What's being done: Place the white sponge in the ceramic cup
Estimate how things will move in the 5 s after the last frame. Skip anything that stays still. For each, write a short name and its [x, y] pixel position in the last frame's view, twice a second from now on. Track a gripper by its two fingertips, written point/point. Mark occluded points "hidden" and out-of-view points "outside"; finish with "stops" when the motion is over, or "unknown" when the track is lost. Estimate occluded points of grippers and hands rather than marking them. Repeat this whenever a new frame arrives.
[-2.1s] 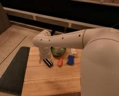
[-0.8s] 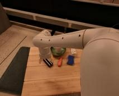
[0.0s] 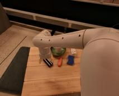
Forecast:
robot's right gripper: [42, 63]/[53, 62] [42, 63]/[53, 62] [45, 62]/[56, 61] [54, 60]/[65, 61] [61, 58]/[72, 60] [65, 57]/[76, 59] [67, 55]/[77, 58] [68, 55]/[77, 57] [67, 55]/[77, 57] [68, 55]/[77, 58] [68, 55]/[76, 58]

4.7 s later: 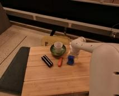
blue sponge: [71, 60] [71, 60] [71, 60] [71, 60] [71, 60] [71, 60] [70, 59] [69, 55] [68, 50] [67, 44] [65, 39]
robot's right gripper: [68, 55]/[77, 58] [68, 55]/[76, 58] [67, 56]/[75, 59] [67, 57]/[75, 59] [67, 56]/[75, 59] [66, 56]/[74, 59] [67, 58]/[73, 60] [69, 56]/[71, 57] [68, 49]/[70, 50] [67, 41]/[70, 41] [64, 36]/[66, 36]

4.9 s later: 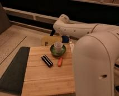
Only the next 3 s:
blue sponge: [65, 39] [62, 39] [60, 39] [60, 40] [59, 41] [58, 41] [58, 41]
robot's right gripper: [65, 36]/[67, 36] [61, 35]/[63, 35] [59, 36]/[62, 36] [58, 37]/[61, 37] [57, 38]/[62, 37] [53, 38]/[64, 37] [52, 38]/[63, 38]

